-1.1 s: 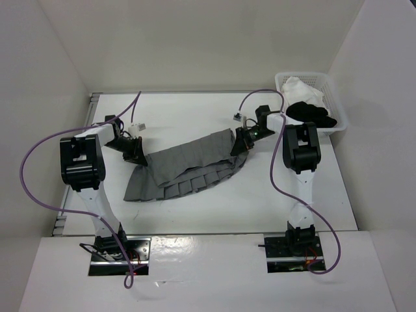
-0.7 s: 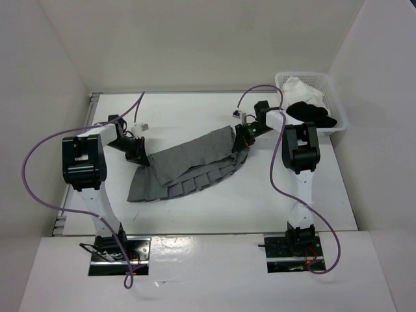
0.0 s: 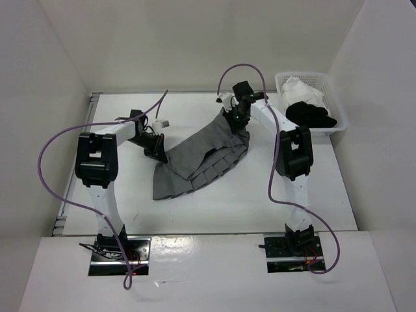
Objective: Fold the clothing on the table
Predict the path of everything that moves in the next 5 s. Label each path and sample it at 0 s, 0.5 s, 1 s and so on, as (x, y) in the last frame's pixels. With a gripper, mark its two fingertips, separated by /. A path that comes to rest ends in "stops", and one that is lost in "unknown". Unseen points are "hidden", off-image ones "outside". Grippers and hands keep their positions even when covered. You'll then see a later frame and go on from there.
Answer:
grey pleated skirt: (202, 159) (198, 162) (193, 165) (188, 167) (185, 170) (184, 170) (183, 170) (178, 168) (172, 167) (172, 168) (176, 171)
robot's left gripper: (167, 162)/(167, 162) (169, 163)/(169, 163) (167, 162)/(167, 162) (164, 162)/(164, 162) (164, 162)/(164, 162) (164, 162)/(164, 162) (164, 162)/(164, 162) (154, 161)/(156, 161) (116, 136)/(134, 137) (157, 139)/(165, 140) (166, 169)/(172, 162)
robot's right gripper: (232, 133)/(233, 132) (221, 121)/(222, 120) (199, 127)/(199, 126) (185, 147)/(186, 146) (177, 159)/(177, 158) (169, 157)/(170, 156) (161, 170)/(170, 156) (162, 170)/(170, 153) (222, 149)/(233, 134) (238, 166)/(249, 152) (241, 165)/(253, 152)

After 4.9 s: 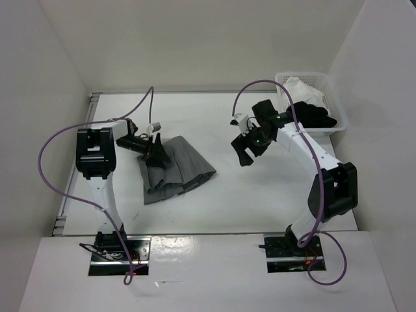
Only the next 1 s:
grey pleated skirt: (175, 170) (193, 177) (202, 175)
robot's left gripper: (165, 167)/(170, 162) (185, 174)/(193, 172) (190, 155)/(199, 158)
robot's right gripper: (241, 165)/(253, 152) (244, 165)/(256, 153) (256, 161)/(270, 151)

